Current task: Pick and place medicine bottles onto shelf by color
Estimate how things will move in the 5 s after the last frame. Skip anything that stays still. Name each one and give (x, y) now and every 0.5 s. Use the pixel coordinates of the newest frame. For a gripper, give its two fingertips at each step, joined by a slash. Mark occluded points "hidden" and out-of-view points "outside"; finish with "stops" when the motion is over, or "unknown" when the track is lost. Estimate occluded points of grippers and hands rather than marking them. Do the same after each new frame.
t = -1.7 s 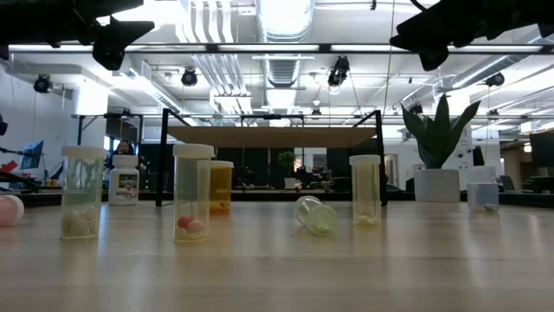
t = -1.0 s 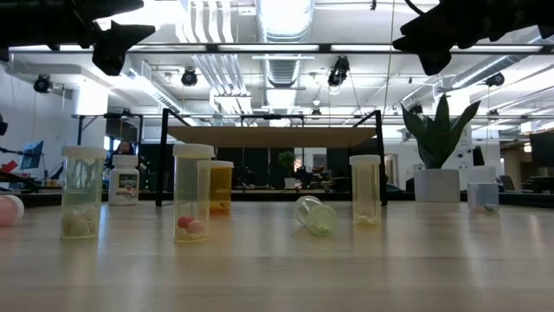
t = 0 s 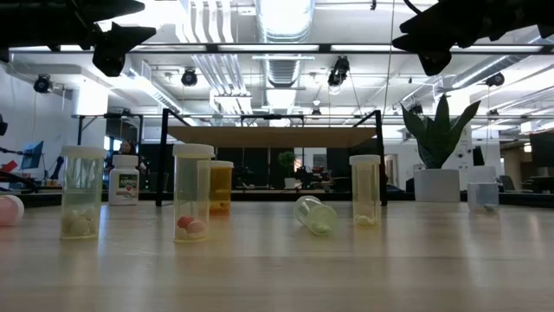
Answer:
robot's right gripper: (400, 27)/(393, 39) (399, 26)/(393, 38) (398, 29)/(392, 42) (394, 31)/(384, 52) (398, 32)/(386, 55) (387, 69)/(372, 93) (378, 126)/(367, 139) (370, 148)/(364, 156) (359, 175)/(354, 180) (354, 176)/(351, 179) (353, 177)/(352, 179)

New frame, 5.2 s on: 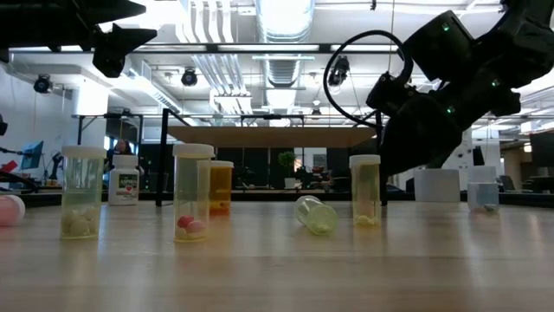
pink pill bottle with white cap: (364, 185) (342, 145) (320, 88) (304, 68) (301, 63) (301, 64) (302, 64) (301, 88) (295, 144) (287, 181) (277, 192)
robot's right gripper: (352, 175)/(350, 177) (334, 138)/(332, 142) (312, 67)/(311, 74) (297, 50)/(297, 56) (296, 49)/(296, 56) (296, 50)/(296, 56) (296, 51)/(297, 57) (297, 56)/(298, 61) (293, 52)/(294, 57) (275, 57)/(276, 63) (285, 46)/(285, 52)

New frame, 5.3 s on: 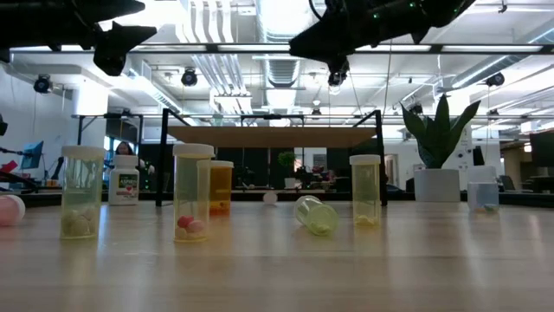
robot's right gripper: (291, 43)/(291, 50) (296, 64)/(297, 70) (297, 63)/(298, 68) (304, 69)/(306, 74) (299, 94)/(304, 98) (299, 95)/(305, 99) (300, 96)/(306, 100) (302, 102)/(308, 106) (302, 133)/(310, 137) (295, 138)/(312, 145) (289, 154)/(309, 160)

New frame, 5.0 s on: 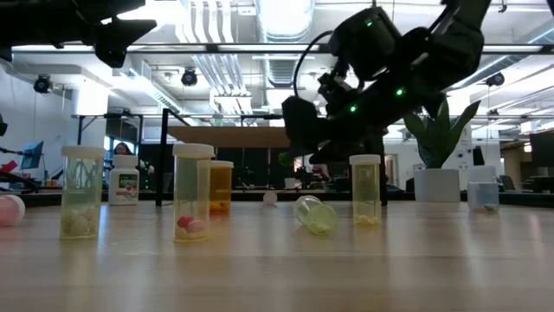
orange pill bottle with white cap: (220, 187) (216, 188) (213, 188) (212, 188) (212, 188) (212, 188) (212, 188) (212, 188) (212, 188) (212, 188) (207, 189)
robot's right gripper: (289, 154)/(309, 160) (255, 175)/(277, 179) (250, 185)/(272, 187) (255, 181)/(288, 185) (246, 196)/(280, 199) (259, 202)/(288, 204) (264, 207)/(281, 208) (265, 205)/(276, 205) (264, 206)/(275, 207) (259, 208)/(270, 208) (258, 201)/(271, 201)

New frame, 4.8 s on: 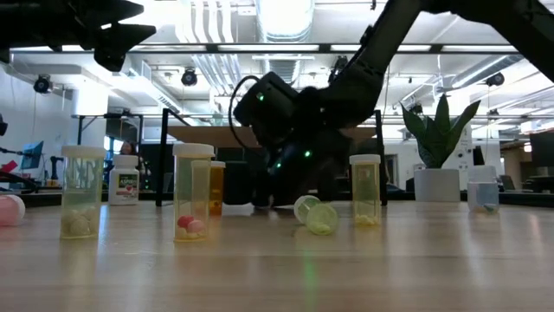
pink pill bottle with white cap: (267, 198) (261, 181) (261, 130) (260, 90) (256, 89) (254, 88) (253, 88) (252, 87) (252, 85) (242, 77) (219, 41)
robot's left gripper: (158, 38)/(148, 22) (158, 37)/(149, 20) (156, 36)/(144, 18) (168, 45)/(156, 31) (195, 69)/(182, 69) (233, 70)/(223, 84) (254, 87)/(246, 106) (254, 88)/(251, 100) (253, 90)/(251, 99) (242, 85)/(241, 92) (215, 43)/(216, 44)
robot's right gripper: (259, 206)/(271, 206) (263, 193)/(275, 192) (261, 116)/(273, 118) (260, 85)/(271, 88) (256, 85)/(267, 89) (256, 85)/(266, 89) (255, 84)/(266, 89) (253, 83)/(265, 88) (252, 81)/(265, 87) (253, 45)/(273, 56) (264, 18)/(285, 27)

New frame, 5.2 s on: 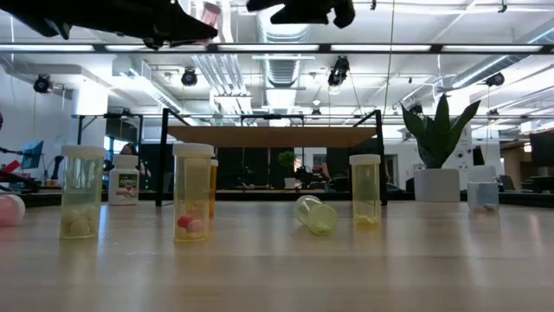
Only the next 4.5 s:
pink pill bottle with white cap: (208, 22) (215, 25) (222, 55) hidden hidden (242, 29) (246, 22) (248, 22) (255, 33) (255, 33)
robot's left gripper: (212, 35)/(214, 33) (221, 36)/(224, 32) (227, 70)/(232, 68) (221, 96)/(227, 94) (226, 57)/(232, 55) (247, 39)/(250, 34) (252, 31)/(254, 25) (255, 33)/(256, 26) (262, 44)/(262, 36) (262, 43)/(262, 36)
robot's right gripper: (253, 5)/(273, 18) outside/(305, 6) outside/(343, 13) outside/(346, 8) outside/(345, 3) (319, 3)/(315, 22) (298, 15)/(294, 34) (294, 14)/(290, 33) (265, 24)/(263, 43) (252, 17)/(249, 37)

